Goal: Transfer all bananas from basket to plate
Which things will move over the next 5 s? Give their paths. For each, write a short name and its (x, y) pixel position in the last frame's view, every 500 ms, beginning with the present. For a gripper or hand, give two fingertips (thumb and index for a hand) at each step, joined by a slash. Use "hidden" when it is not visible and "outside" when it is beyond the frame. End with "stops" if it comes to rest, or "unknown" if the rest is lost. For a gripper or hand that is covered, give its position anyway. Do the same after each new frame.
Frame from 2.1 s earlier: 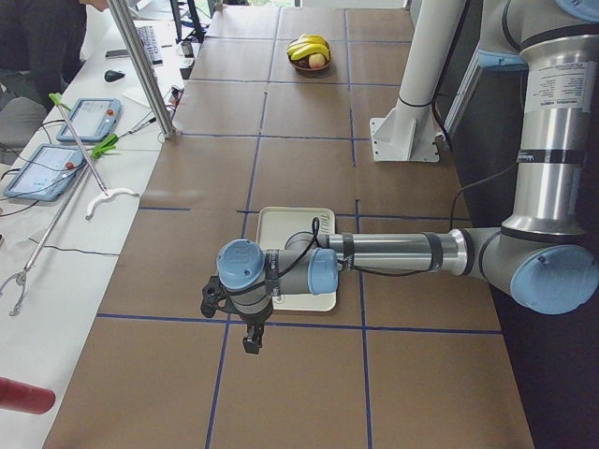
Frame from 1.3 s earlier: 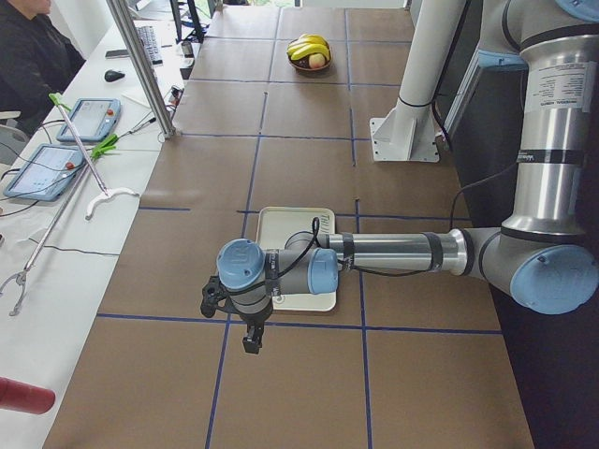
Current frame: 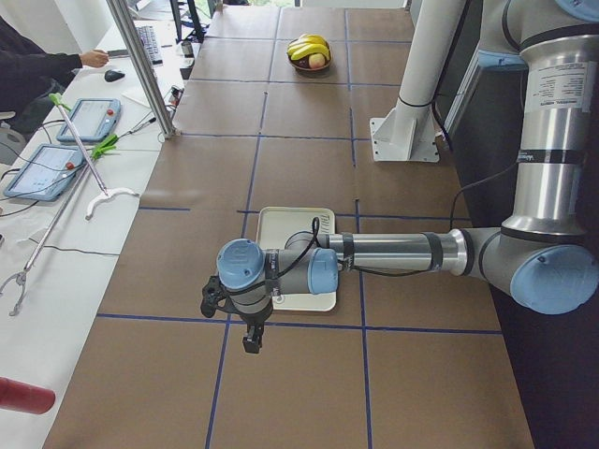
person's right hand: (104, 54)/(109, 59) (109, 53)/(114, 57) (113, 52)/(120, 56) (117, 51)/(125, 54) (118, 51)/(125, 55) (119, 51)/(126, 55) (119, 52)/(126, 55) (119, 52)/(126, 56) (118, 53)/(126, 57) (116, 55)/(122, 60) (114, 57)/(119, 63)
robot's right gripper: outside outside outside (295, 3)/outside (299, 20)/(298, 13) (312, 36)/(310, 28) (317, 44)/(314, 37) (320, 50)/(317, 43) (320, 51)/(317, 44) (320, 50)/(318, 47) (319, 40)/(317, 37)

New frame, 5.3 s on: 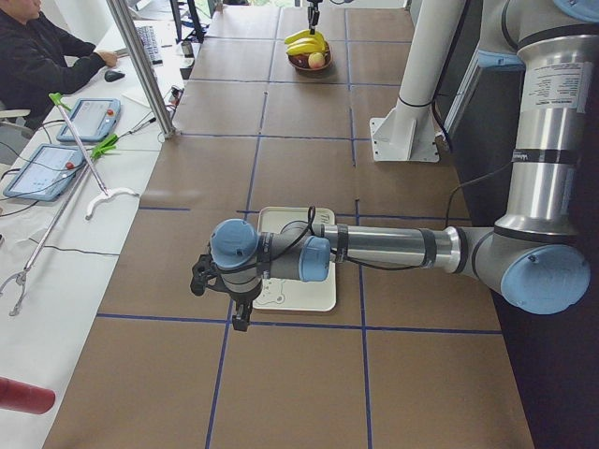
bright yellow banana: (305, 38) (301, 59) (296, 80) (298, 88) (303, 92) (306, 94) (307, 94) (307, 94) (300, 121) (285, 176) (270, 230)
person's right hand: (113, 58)/(117, 65) (117, 55)/(122, 60) (120, 52)/(128, 56) stops
person's left hand: outside outside outside outside outside outside outside outside (77, 44)/(80, 51) (85, 24)/(84, 26) (93, 3)/(88, 1)
robot's left gripper: (247, 322)/(255, 288) (237, 252)/(239, 225) (250, 181)/(246, 157) (270, 130)/(261, 107) (289, 106)/(281, 83) (298, 101)/(291, 79) (301, 99)/(295, 80) (298, 94)/(296, 85) (295, 101)/(293, 93) (270, 142)/(268, 134) (267, 232)/(266, 223)
robot's right gripper: (314, 35)/(313, 34) (300, 51)/(300, 50) (302, 75)/(302, 75) (313, 92)/(313, 91) (315, 93)/(315, 93) (315, 93)/(315, 93) (315, 93)/(315, 92) (315, 92)/(315, 91) (317, 86)/(315, 86) (313, 76)/(313, 74) (305, 65)/(305, 61)

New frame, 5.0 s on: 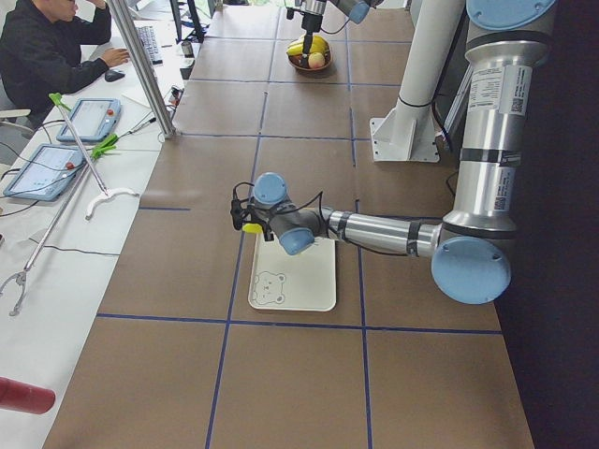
bright yellow banana: (270, 232) (278, 259) (286, 284) stops
robot's left gripper: (268, 234)/(267, 225) (282, 277)/(281, 268) (281, 280)/(280, 268) (282, 277)/(279, 252) (289, 238)/(285, 213) (283, 208)/(280, 184) (285, 194)/(281, 171) stops
robot's right gripper: (305, 65)/(305, 60) (303, 60)/(303, 56) (302, 59)/(303, 54) (301, 57)/(302, 52) (308, 46)/(306, 39) (314, 28)/(311, 21) (316, 21)/(314, 16) (312, 30)/(310, 23) (315, 38)/(312, 32) (316, 41)/(314, 36) (317, 42)/(315, 38)

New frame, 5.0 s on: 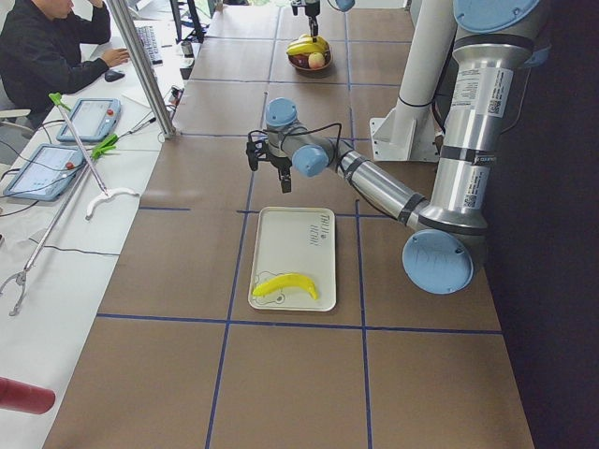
yellow banana: (308, 47) (308, 46) (307, 45) (307, 44) (301, 47) (295, 50) (288, 53) (298, 65) (310, 78) (314, 90) (306, 99)
robot's left gripper: (286, 192)/(282, 169) (286, 192)/(282, 169) (285, 191)/(281, 168) (285, 191)/(281, 168) (285, 190)/(281, 168) (288, 180)/(284, 158) (289, 142)/(283, 120) (297, 110)/(290, 88) (298, 98)/(291, 75) (304, 95)/(298, 73) (303, 89)/(301, 81)
robot's right gripper: (317, 42)/(315, 38) (317, 43)/(315, 38) (317, 45)/(315, 40) (315, 45)/(314, 42) (313, 31)/(312, 28) (305, 22)/(304, 21) (295, 47)/(295, 46) (312, 76)/(312, 76) (323, 84)/(321, 85) stops

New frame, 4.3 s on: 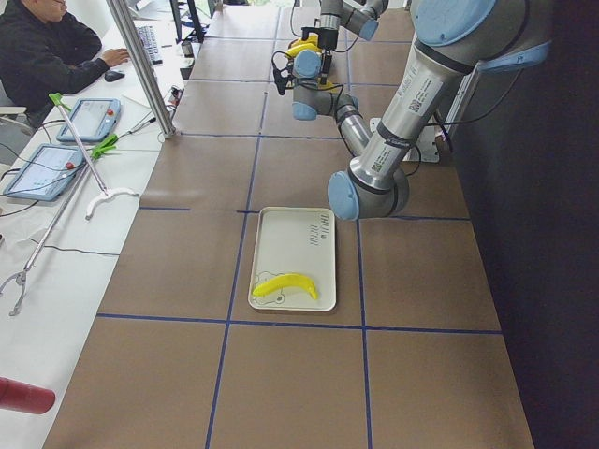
yellow banana: (317, 86) (309, 96) (301, 106) (293, 115) (293, 165) (293, 216) (292, 253) (289, 264) stops
robot's left gripper: (302, 95)/(296, 73) (304, 90)/(301, 79) (300, 89)/(299, 81) (287, 116)/(285, 109) (281, 185)/(279, 177) (282, 233)/(281, 226) (279, 257)/(278, 250) (280, 261)/(278, 241) (281, 217)/(278, 196) (286, 175)/(281, 155) (288, 165)/(282, 145)
robot's right gripper: (324, 85)/(323, 86) (324, 85)/(323, 86) (325, 82)/(323, 83) (328, 67)/(325, 67) (313, 47)/(315, 44) (310, 44)/(311, 38) (309, 43)/(310, 37) (310, 40)/(310, 34) (312, 26)/(309, 17) (317, 23)/(315, 15) (314, 31)/(315, 25)

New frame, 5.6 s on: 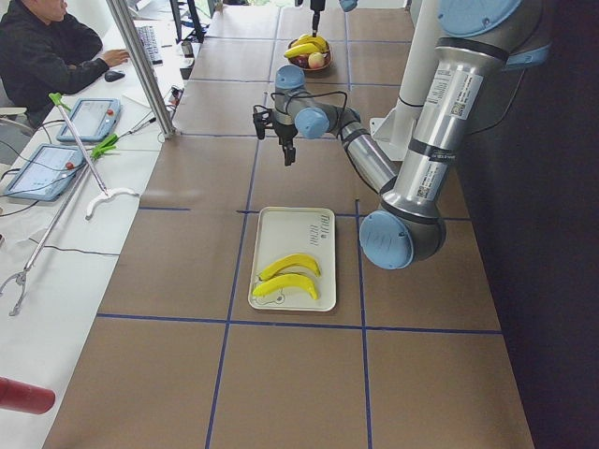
yellow banana: (310, 42) (309, 41) (308, 40) (307, 29) (298, 23) (291, 36) (289, 60) (292, 80) (302, 91) stops
robot's left gripper: (288, 165)/(282, 145) (288, 165)/(282, 145) (288, 165)/(282, 145) (289, 164)/(283, 144) (289, 162)/(284, 142) (294, 146)/(287, 127) (290, 135)/(283, 113) (292, 114)/(284, 91) (295, 100)/(288, 78) stops
robot's right gripper: (316, 37)/(317, 32) (318, 41)/(319, 36) (318, 40)/(318, 38) (316, 27)/(317, 25) (313, 17)/(312, 17) (293, 30)/(292, 29) (291, 59)/(291, 58) (308, 86)/(307, 84) (315, 93)/(314, 92) stops

